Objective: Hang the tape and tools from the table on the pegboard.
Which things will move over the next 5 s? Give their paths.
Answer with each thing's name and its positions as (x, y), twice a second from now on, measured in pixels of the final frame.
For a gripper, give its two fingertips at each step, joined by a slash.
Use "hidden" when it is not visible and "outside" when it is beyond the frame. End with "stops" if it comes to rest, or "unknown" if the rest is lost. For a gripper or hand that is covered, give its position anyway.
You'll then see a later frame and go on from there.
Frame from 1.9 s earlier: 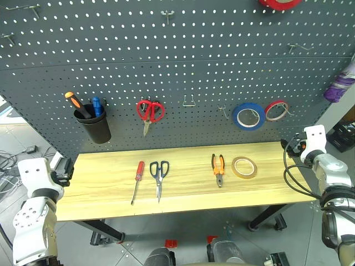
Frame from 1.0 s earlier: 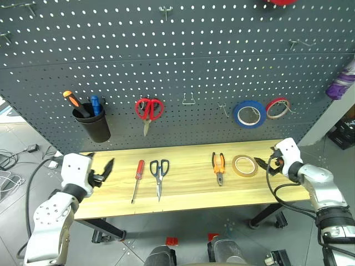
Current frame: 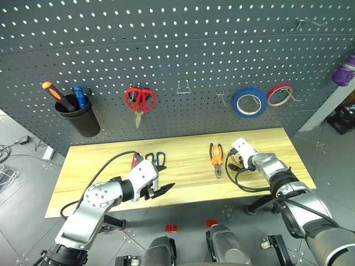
yellow tape roll: (243, 156) (247, 152) (249, 143) (238, 115) (221, 88) (218, 95) (219, 94) (218, 93) (219, 93) (222, 92) (225, 91)
orange and black pliers: (216, 159) (218, 156) (215, 152) (212, 151) (214, 151) (214, 151) (214, 150) (212, 149) (206, 146) (181, 115) (163, 36)
blue-handled scissors: (155, 170) (155, 166) (151, 164) (149, 163) (150, 163) (149, 162) stops
red-handled screwdriver: (134, 173) (133, 169) (128, 168) (125, 168) stops
left gripper: (167, 167)/(175, 183) (178, 166)/(186, 183) (177, 149)/(187, 164) (168, 137)/(180, 151) (166, 139)/(178, 153) (157, 160)/(165, 178) (160, 170)/(166, 188) (161, 169)/(168, 187) (156, 165)/(165, 182) (136, 154)/(150, 166) (141, 133)/(156, 145)
right gripper: (228, 165)/(241, 154) (238, 160)/(247, 154) (237, 154)/(243, 150) (221, 130)/(227, 125) (207, 104)/(212, 99) (206, 136)/(226, 123) (204, 146)/(225, 142) (203, 147)/(220, 144) (197, 138)/(209, 135) (163, 95)/(177, 91) (138, 16)/(160, 11)

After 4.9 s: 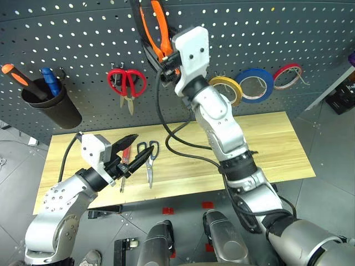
yellow tape roll: (225, 91) (224, 91) (224, 91) (226, 90) (229, 91) (233, 91) (231, 90) stops
orange and black pliers: (161, 37) (168, 33) (169, 25) (168, 23) (173, 38) (183, 51) (193, 57) stops
blue-handled scissors: (149, 160) (148, 160) (149, 159) (151, 158) (153, 157) (155, 157) (153, 157) (154, 157) (151, 156) (154, 150) (149, 134)
red-handled screwdriver: (124, 165) (124, 165) (125, 164) (127, 163) (129, 162) stops
left gripper: (139, 135)/(154, 146) (150, 127)/(165, 139) (148, 126)/(164, 137) (146, 125)/(163, 136) (145, 126)/(161, 136) (142, 126)/(159, 136) (131, 132)/(154, 140) (130, 156)/(156, 156) (140, 158)/(154, 158) (149, 158)/(156, 157) (144, 146)/(149, 146)
right gripper: (135, 14)/(156, 9) (151, 22)/(174, 17) (150, 14)/(175, 8) (149, 13)/(173, 4) (158, 32)/(180, 25) (170, 48)/(191, 42) (161, 112)/(184, 91) (164, 176)/(172, 149) (165, 175)/(173, 147) (169, 167)/(179, 140) (173, 159)/(184, 131)

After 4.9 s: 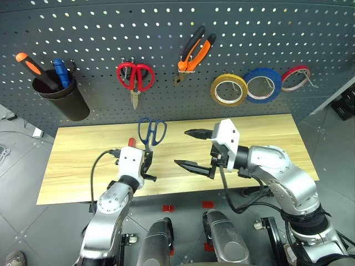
yellow tape roll: (229, 90) (230, 90) (231, 90) (231, 89) (232, 88) (232, 84) (225, 84) (227, 90) (229, 95) (223, 101) (217, 107)
orange and black pliers: (194, 55) (195, 55) (196, 55) (197, 54) (197, 51) (195, 47) (188, 48) (193, 56) (195, 63) (190, 71) (185, 80)
blue-handled scissors: (151, 140) (140, 110) (134, 89) (136, 87) (137, 83) (133, 78) (126, 81) (134, 86) (140, 90) (138, 98) (136, 105)
red-handled screwdriver: (129, 160) (129, 159) (129, 159) (130, 158) (130, 157) (127, 156) (121, 166) (72, 88) (34, 25) (51, 56) (69, 87)
left gripper: (146, 152)/(151, 151) (134, 124)/(140, 126) (124, 109)/(134, 111) (111, 125)/(130, 126) (102, 140)/(129, 139) (114, 145)/(135, 144) (118, 155)/(126, 155) (62, 69)/(76, 69) (22, 0)/(42, 0) (37, 32)/(64, 31) (53, 64)/(87, 62)
right gripper: (174, 161)/(184, 132) (172, 154)/(183, 125) (169, 151)/(180, 122) (163, 155)/(176, 130) (156, 158)/(169, 136) (144, 159)/(159, 134) (151, 151)/(165, 127) (148, 147)/(160, 120) (145, 144)/(156, 114) (153, 138)/(166, 111) (162, 133)/(176, 108)

